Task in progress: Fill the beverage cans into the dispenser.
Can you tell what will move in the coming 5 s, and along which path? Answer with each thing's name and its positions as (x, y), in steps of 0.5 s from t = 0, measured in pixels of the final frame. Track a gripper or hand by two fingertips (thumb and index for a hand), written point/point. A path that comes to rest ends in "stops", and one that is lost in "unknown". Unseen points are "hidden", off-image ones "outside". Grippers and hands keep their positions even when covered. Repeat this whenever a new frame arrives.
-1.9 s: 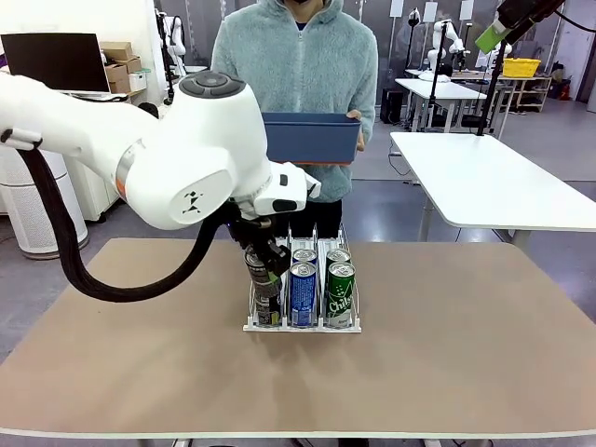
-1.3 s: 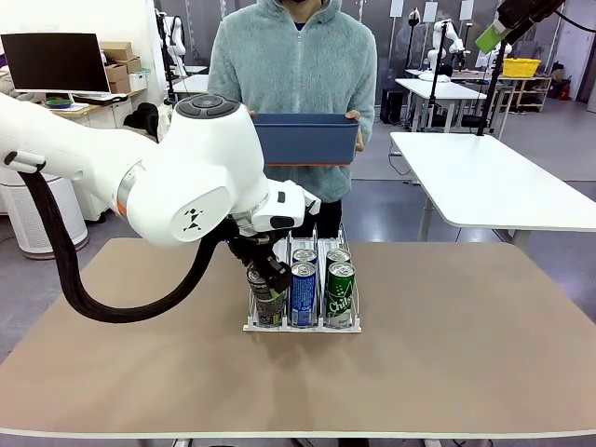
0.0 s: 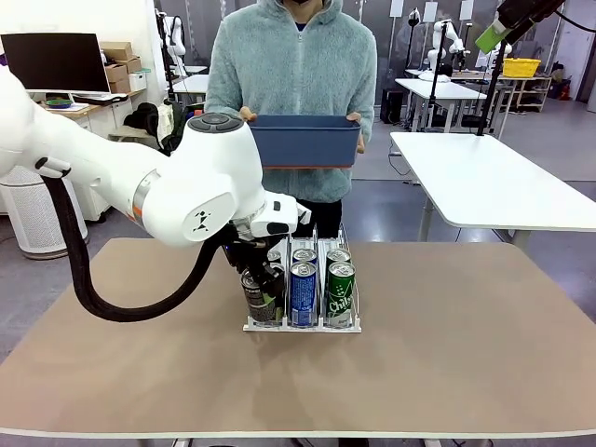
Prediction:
black Pepsi can: (271, 293) hidden hidden (273, 281) stops
robot's left gripper: (269, 298)/(252, 283) (274, 286)/(257, 272) (279, 293)/(262, 280) (278, 297)/(261, 284) (279, 301)/(257, 283) (279, 297)/(252, 274) (278, 298)/(251, 275) (279, 298)/(252, 275) (279, 298)/(252, 275) (279, 298)/(252, 275) (255, 264)/(231, 238)

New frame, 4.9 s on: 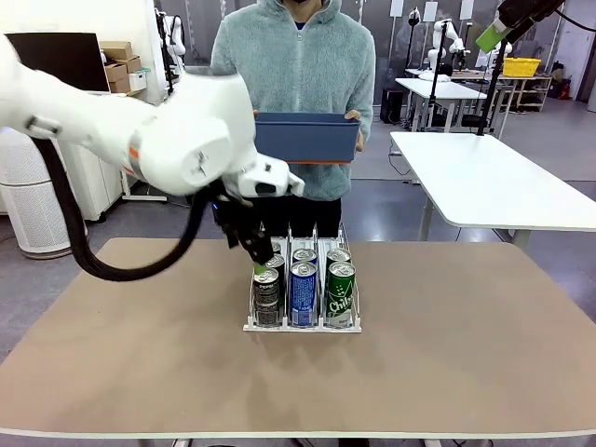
blue Pocari Sweat can: hidden hidden hidden hidden hidden hidden (292, 125) (291, 102) (290, 89) (265, 55) (199, 76)
hand on the left: (257, 113)/(253, 138) (262, 116)/(264, 132) (267, 119)/(275, 127) (271, 121)/(283, 122) (272, 123)/(284, 126) (272, 123)/(284, 125) (274, 121)/(287, 126) (278, 102)/(293, 112) (279, 93)/(294, 101) (251, 66)/(268, 68) (209, 77)/(201, 95)
robot's left gripper: (264, 277)/(239, 252) (217, 209)/(198, 185) (191, 148)/(170, 127) (188, 138)/(162, 118) (186, 132)/(161, 112) (177, 110)/(151, 91) (172, 83)/(145, 63) (173, 63)/(147, 41) (168, 48)/(143, 28) stops

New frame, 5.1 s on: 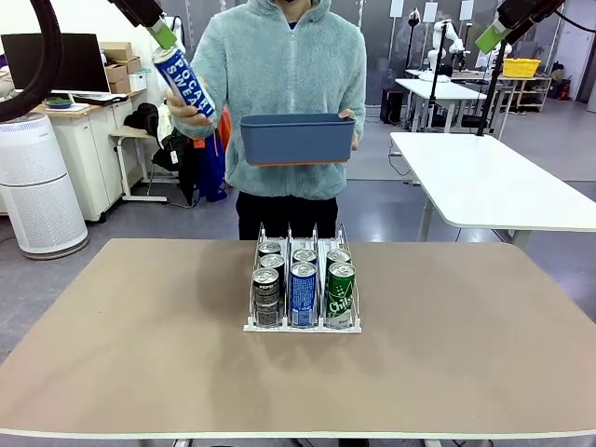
blue Pocari Sweat can: (183, 83) (179, 88) (179, 91) (179, 96) (183, 97) stops
blue plastic bin: (297, 140) (284, 139) (289, 142) (301, 145) (305, 147) (306, 146) (310, 147) stops
hand on the left: (200, 82)/(185, 103) (195, 91)/(191, 115) (197, 93)/(192, 122) (199, 91)/(193, 126) (203, 91)/(197, 127) stops
hand on the right: (339, 115)/(354, 148) (326, 117)/(340, 150) (332, 117)/(347, 152) (344, 121)/(359, 156) (348, 122)/(364, 157) (350, 121)/(365, 156) (352, 123)/(368, 157) stops
robot's left gripper: (170, 45)/(145, 25) (170, 45)/(145, 25) (170, 45)/(145, 25) (170, 45)/(145, 25) (171, 49)/(146, 28) (170, 64)/(145, 44) (175, 75)/(150, 56) (179, 87)/(154, 66) (186, 97)/(162, 78) (191, 97)/(166, 78) (185, 95)/(179, 91)

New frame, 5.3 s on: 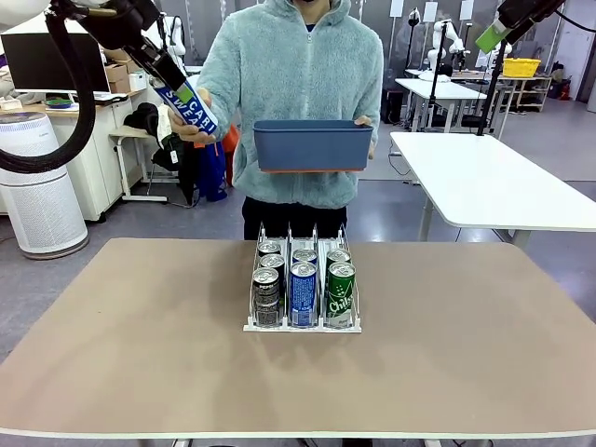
hand on the left: (205, 92)/(198, 129) (202, 93)/(196, 130) (200, 93)/(193, 131) (197, 94)/(190, 132) (197, 94)/(190, 132) (197, 94)/(190, 132) (201, 96)/(194, 134) (216, 104)/(213, 142) (232, 112)/(232, 151) (244, 116)/(247, 156) (249, 117)/(250, 157)
robot's left gripper: (183, 96)/(181, 94) (182, 100)/(167, 89) (182, 101)/(167, 90) (182, 101)/(167, 89) (182, 101)/(167, 89) (182, 101)/(167, 89) (182, 101)/(167, 89) (182, 101)/(167, 89) (182, 101)/(167, 89) (182, 101)/(167, 89) (191, 107)/(173, 96)

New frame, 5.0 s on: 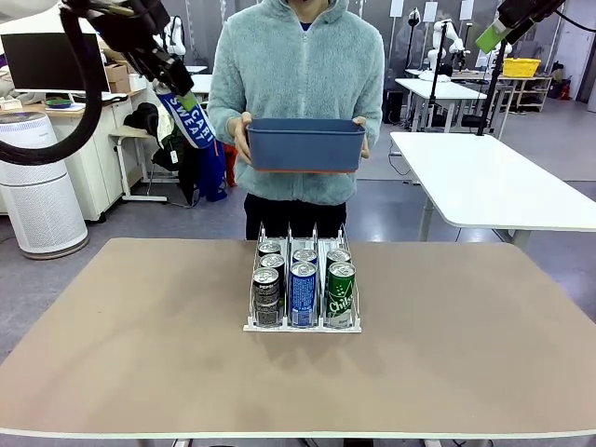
blue Pocari Sweat can: (185, 113) (217, 142) (235, 159) (260, 181) (296, 227) (315, 277) (310, 284) (305, 292) (304, 290) (302, 288) (299, 286)
robot's left gripper: (191, 107)/(173, 96) (236, 140)/(212, 133) (245, 151)/(221, 143) (265, 164)/(238, 158) (318, 226)/(288, 217) (333, 272)/(304, 260) (331, 273)/(303, 261) (321, 287)/(293, 275) (319, 280)/(293, 270) (319, 280)/(294, 269) (314, 278)/(288, 268)

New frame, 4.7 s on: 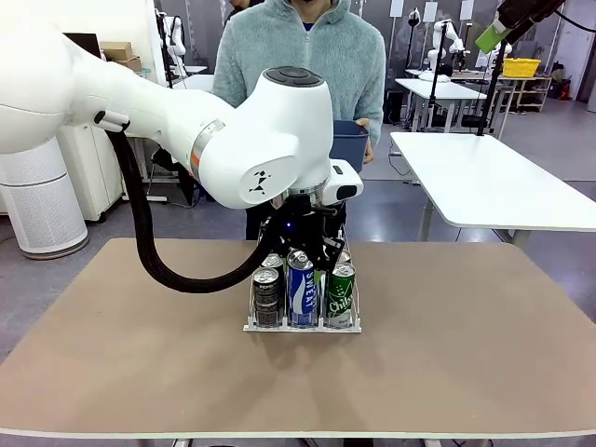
robot's left gripper: (317, 278)/(291, 267) (313, 279)/(288, 269) (316, 274)/(292, 266) (319, 274)/(295, 268) (320, 282)/(297, 276) (319, 286)/(296, 279) (327, 283)/(290, 273) (330, 273)/(290, 261) stops

